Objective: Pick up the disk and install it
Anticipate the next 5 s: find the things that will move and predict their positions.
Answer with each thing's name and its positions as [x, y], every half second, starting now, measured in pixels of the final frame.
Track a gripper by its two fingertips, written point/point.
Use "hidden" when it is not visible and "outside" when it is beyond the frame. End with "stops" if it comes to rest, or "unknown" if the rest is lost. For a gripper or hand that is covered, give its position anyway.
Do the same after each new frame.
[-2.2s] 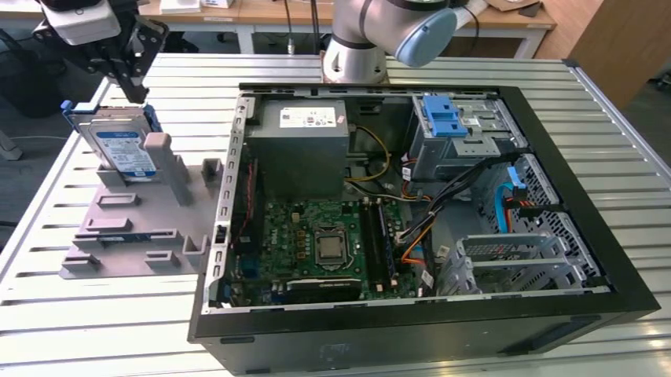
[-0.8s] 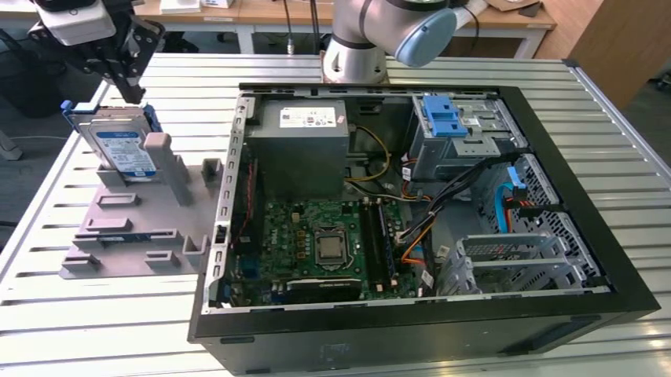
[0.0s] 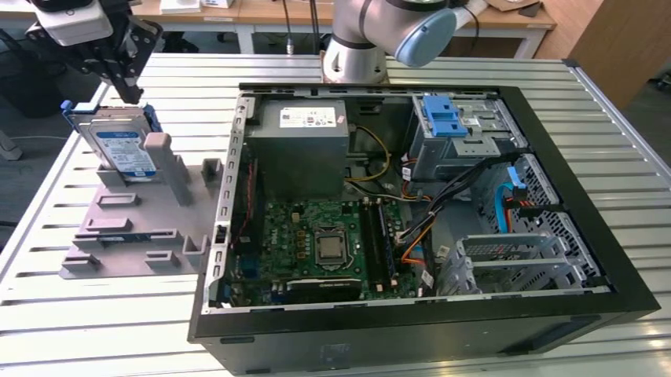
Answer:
gripper: [136, 104]/[136, 104] [135, 104]/[134, 104] [134, 104]/[133, 104] [133, 104]/[133, 104] [133, 104]/[132, 104] [130, 102]/[129, 102] [125, 99]/[124, 99] stops

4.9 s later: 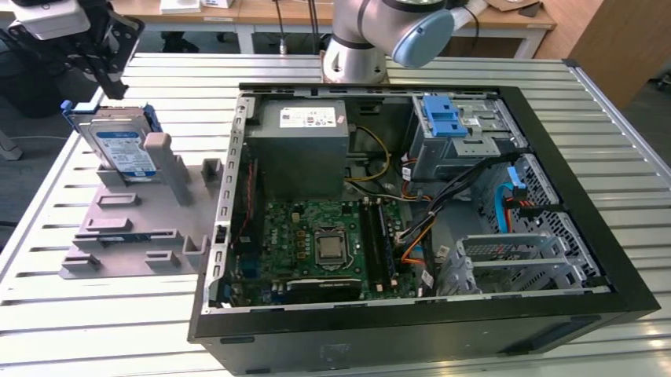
gripper: [121, 99]/[120, 99] [120, 99]/[120, 99] [119, 99]/[119, 99] [118, 99]/[118, 99] [115, 99]/[115, 99] [108, 99]/[108, 99] [99, 96]/[98, 96] [87, 94]/[87, 94] [80, 93]/[80, 93] stops

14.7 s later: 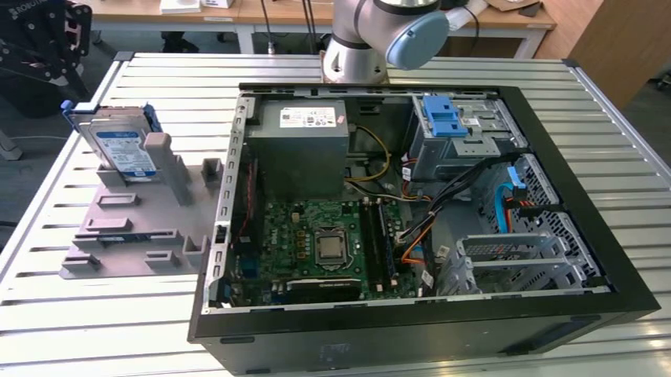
gripper: [81, 100]/[81, 100] [81, 100]/[81, 100] [82, 100]/[81, 101] [83, 101]/[82, 101] [87, 96]/[85, 98] [90, 92]/[77, 106] [93, 91]/[76, 112] [90, 92]/[72, 116] [91, 94]/[73, 118] [91, 96]/[76, 120] [93, 100]/[77, 123]

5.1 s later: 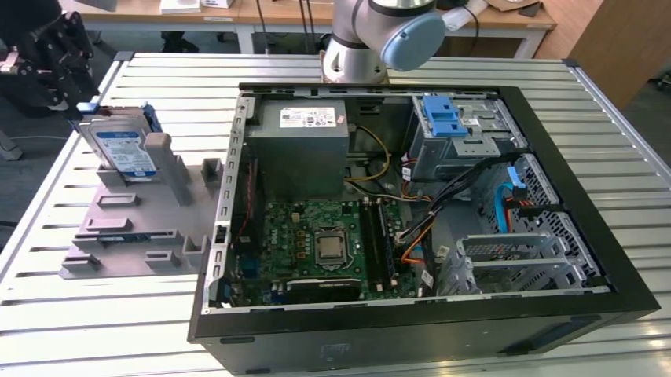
gripper: [93, 100]/[78, 123] [95, 103]/[80, 126] [97, 108]/[82, 131] [97, 111]/[85, 131] [97, 112]/[85, 131] [98, 114]/[86, 133] [100, 116]/[88, 135] [101, 118]/[89, 138] [102, 120]/[90, 139] stops

